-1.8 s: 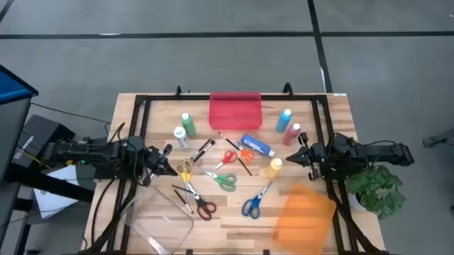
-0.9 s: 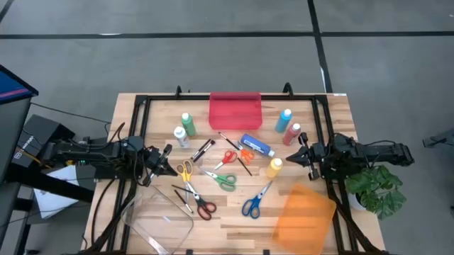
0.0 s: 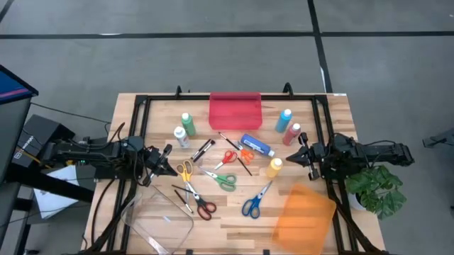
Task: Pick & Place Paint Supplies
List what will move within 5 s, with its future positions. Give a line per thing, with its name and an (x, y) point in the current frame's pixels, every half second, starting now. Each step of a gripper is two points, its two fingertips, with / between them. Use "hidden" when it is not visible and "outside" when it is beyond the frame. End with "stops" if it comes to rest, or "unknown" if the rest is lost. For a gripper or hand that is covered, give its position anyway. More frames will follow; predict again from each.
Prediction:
robot's right gripper: (287, 158)/(287, 158) (287, 158)/(287, 158) (287, 158)/(287, 158) (298, 150)/(298, 150) (295, 134)/(295, 134) (299, 121)/(306, 115) (295, 124)/(305, 116) (291, 128)/(300, 120) (291, 127)/(299, 120) stops

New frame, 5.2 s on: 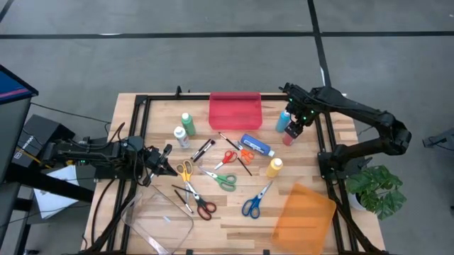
red paint bottle: (292, 134) (291, 133) (292, 133) (298, 131) (302, 157) (304, 173) (304, 184) (305, 196) (298, 207) (288, 217) (284, 227)
robot's right gripper: (292, 130)/(299, 124) (291, 129)/(297, 124) (294, 128)/(297, 125) (301, 123)/(305, 120) (310, 149)/(313, 146) (313, 185)/(316, 180) (315, 189)/(318, 184) (308, 193)/(311, 188) (301, 206)/(303, 200) (294, 214)/(295, 208) (290, 223)/(291, 216)

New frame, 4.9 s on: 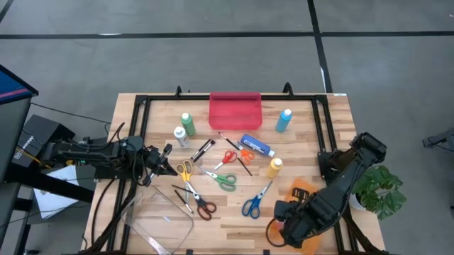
red paint bottle: (282, 225) (292, 233) (287, 232) (281, 228) stops
robot's right gripper: (288, 223)/(289, 217) (292, 226)/(293, 220) (290, 224)/(291, 218) (286, 224)/(288, 218) (284, 227)/(287, 219) (283, 232)/(286, 219) (281, 178)/(287, 165) (278, 157)/(283, 145) (277, 163)/(282, 152) stops

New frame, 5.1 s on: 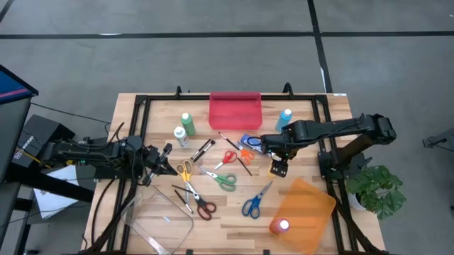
yellow paint bottle: (274, 168) (274, 168) (274, 168) (276, 166) (290, 195) (313, 222) (316, 236) (309, 240) (308, 244) stops
robot's right gripper: (276, 164)/(280, 153) (277, 163)/(280, 155) (277, 161)/(279, 156) (284, 156)/(286, 151) (303, 183)/(303, 178) (328, 219)/(329, 213) (323, 238)/(325, 231) (314, 239)/(317, 233) (315, 243)/(317, 237) (315, 247)/(317, 241) (313, 251)/(317, 242)

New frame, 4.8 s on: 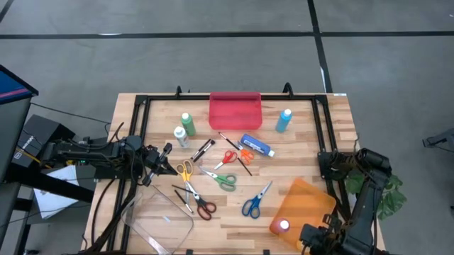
robot's right gripper: (315, 248)/(317, 241) (313, 251)/(317, 242) outside/(317, 241) (292, 192)/(297, 179) (276, 145)/(282, 133) (271, 147)/(277, 139) (272, 156)/(278, 147) (270, 160)/(275, 151) (268, 160)/(273, 151) (266, 158)/(271, 150) (267, 157)/(269, 152)

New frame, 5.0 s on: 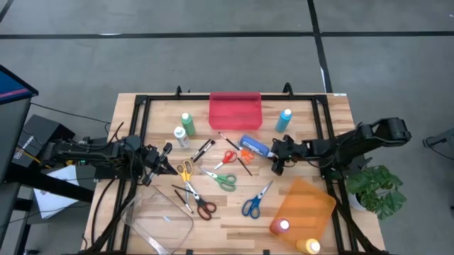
dark blue paint bottle: (256, 147) (259, 150) (269, 147) (288, 147) (292, 174) (314, 196) (311, 213) (305, 221) hidden hidden hidden
robot's right gripper: (267, 157)/(269, 152) (269, 158)/(271, 154) (283, 151)/(285, 147) (303, 150)/(305, 145) (309, 172)/(311, 167) (335, 193)/(337, 190) (331, 217)/(335, 212) (320, 226)/(324, 221) (309, 229)/(312, 223) (305, 232)/(308, 226) (304, 232)/(308, 227)

